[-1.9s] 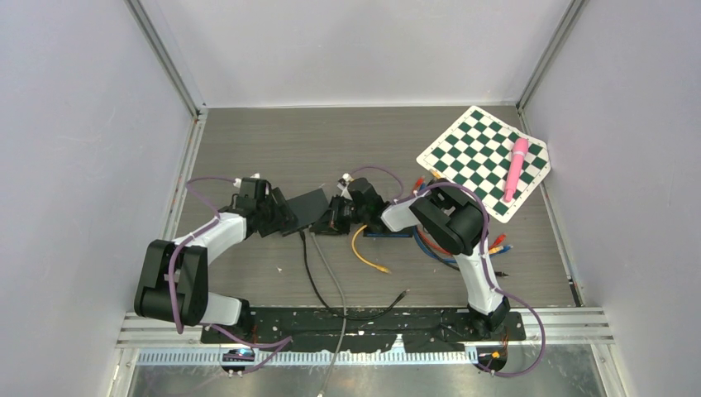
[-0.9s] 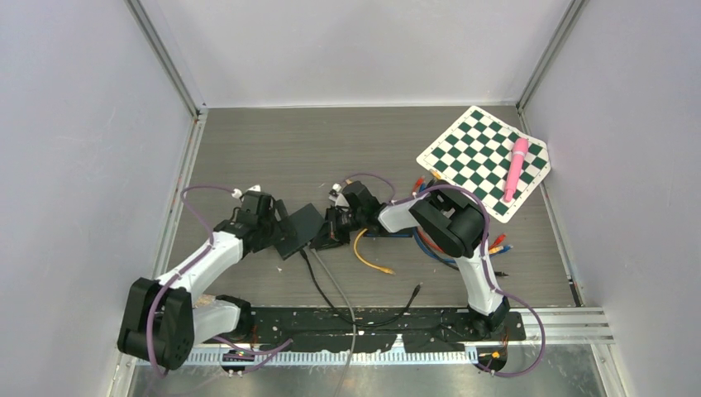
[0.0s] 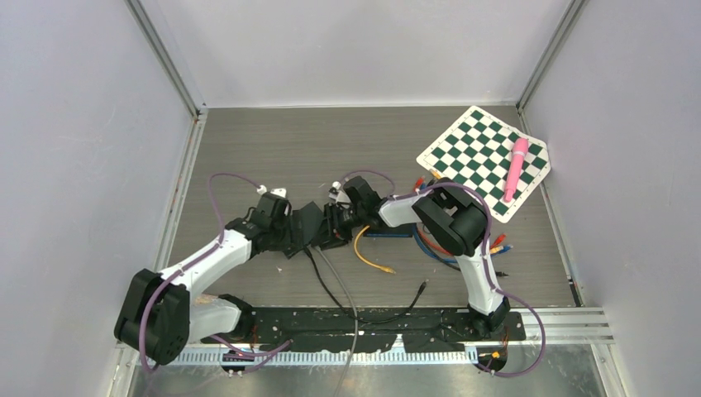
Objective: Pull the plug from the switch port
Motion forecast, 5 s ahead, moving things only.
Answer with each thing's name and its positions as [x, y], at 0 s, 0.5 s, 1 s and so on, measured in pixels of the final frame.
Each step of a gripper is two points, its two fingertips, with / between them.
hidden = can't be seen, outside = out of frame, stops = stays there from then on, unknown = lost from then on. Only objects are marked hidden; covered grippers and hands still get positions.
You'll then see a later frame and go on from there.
robot's left gripper: [277, 244]/[302, 242] [281, 241]/[304, 240] [286, 220]/[311, 227] [283, 226]/[303, 239] [282, 235]/[298, 247] stops
robot's right gripper: [313, 246]/[319, 249] [318, 244]/[320, 245] [319, 245]/[320, 245] [319, 244]/[320, 244] [315, 239]/[321, 243] [316, 235]/[321, 239] [315, 235]/[321, 239] [317, 236]/[320, 239] [318, 238]/[320, 239] [319, 239]/[320, 240] [325, 256]/[325, 257]

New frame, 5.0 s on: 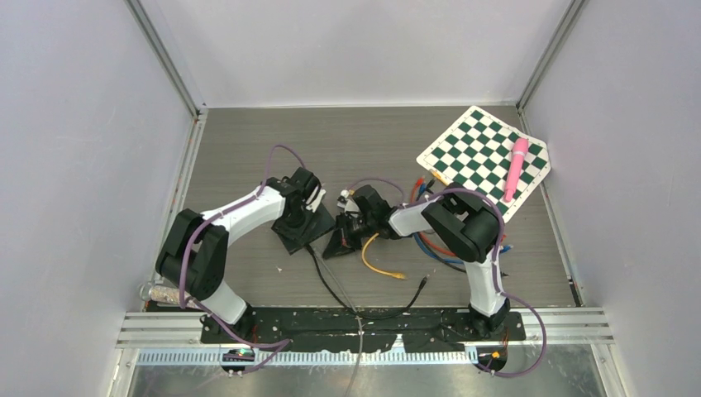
grey ethernet cable: [346, 321] [346, 321] [346, 321] [347, 321] [352, 316] [364, 284] [378, 228] [391, 183] [390, 178] [383, 211] [386, 230]
robot's left gripper: [286, 237]/[300, 245] [275, 219]/[300, 224] [247, 222]/[278, 212] [243, 228]/[273, 215] [253, 240]/[281, 226] [258, 241]/[284, 224] [245, 212]/[272, 196] [251, 206]/[270, 196] [244, 214]/[271, 201] [254, 210]/[282, 198] [262, 219]/[289, 208]
robot's right gripper: [325, 256]/[325, 256] [326, 238]/[333, 239] [325, 266]/[338, 258] [324, 268]/[333, 260] [337, 257]/[337, 256] [349, 195]/[349, 195] [371, 161]/[372, 160] [390, 107]/[390, 106] [390, 136]/[391, 135] [335, 166]/[336, 166] [344, 191]/[356, 180]

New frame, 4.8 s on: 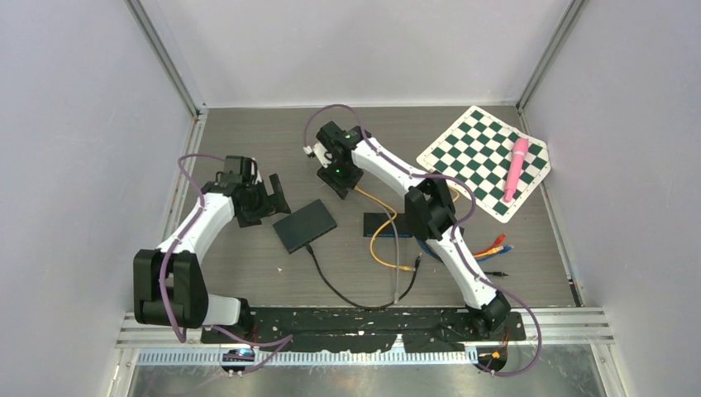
robot's left gripper: [261, 221]/[289, 210] [265, 218]/[292, 206] [275, 231]/[300, 220] [277, 232]/[297, 223] [278, 233]/[295, 225] [281, 235]/[295, 228] [281, 232]/[294, 226] [281, 231]/[295, 225] [271, 232]/[298, 223] [246, 232]/[278, 224] [251, 229]/[283, 226]
robot's right gripper: [342, 197]/[350, 188] [331, 180]/[344, 175] [318, 242]/[329, 243] [311, 246]/[319, 248] [307, 247]/[312, 249] [306, 246]/[312, 248] [306, 242]/[312, 245] [310, 245]/[310, 245] [312, 243]/[319, 243] [304, 251]/[315, 249] [312, 248]/[312, 248]

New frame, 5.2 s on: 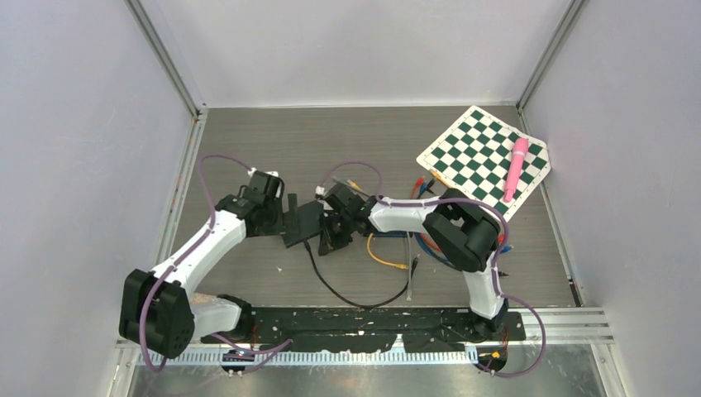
black ethernet cable: [360, 284] [360, 284] [360, 284] [360, 283] [357, 282] [356, 282] [355, 284] [358, 289] [371, 274] stops
robot's left gripper: [264, 233]/[296, 230] [264, 234]/[295, 225] [260, 225]/[287, 213] [273, 230]/[296, 221] [279, 229]/[297, 221] [279, 228]/[297, 221] [279, 229]/[298, 221] [275, 230]/[299, 220] [284, 232]/[311, 232] [269, 198]/[298, 211] [275, 206]/[300, 225]
robot's right gripper: [322, 253]/[322, 253] [316, 253]/[323, 252] [300, 243]/[311, 246] [305, 240]/[312, 245] [302, 238]/[307, 241] [303, 239]/[306, 241] [303, 246]/[303, 246] [321, 243]/[321, 243] [329, 231]/[334, 231] [317, 236]/[328, 237] [312, 237]/[322, 240]

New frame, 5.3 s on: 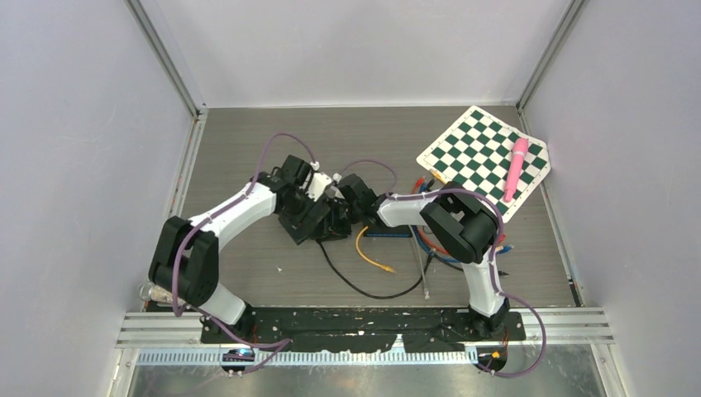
black network switch: [309, 216] [308, 216] [307, 215] [307, 214] [308, 214] [309, 214] [310, 214] [311, 214] [305, 221] [304, 226] [303, 230]
black ethernet cable: [371, 274] [371, 274] [367, 272] [371, 271] [372, 259] [374, 241] stops
robot's left gripper: [288, 213]/[310, 233] [282, 218]/[304, 237] [279, 220]/[301, 237] [279, 218]/[303, 235] [260, 191]/[292, 196] [260, 204]/[293, 205] [259, 208]/[291, 204] [271, 221]/[300, 215] [278, 226]/[303, 221] [273, 227]/[301, 222] [239, 206]/[272, 197]
robot's right gripper: [312, 238]/[320, 240] [313, 240]/[318, 240] [314, 241]/[315, 241] [319, 258]/[319, 258] [333, 203]/[333, 203] [360, 179]/[361, 180] [354, 166]/[368, 172] [323, 200]/[336, 201] [321, 228]/[332, 228] [324, 230]/[341, 228] [401, 154]/[429, 159]

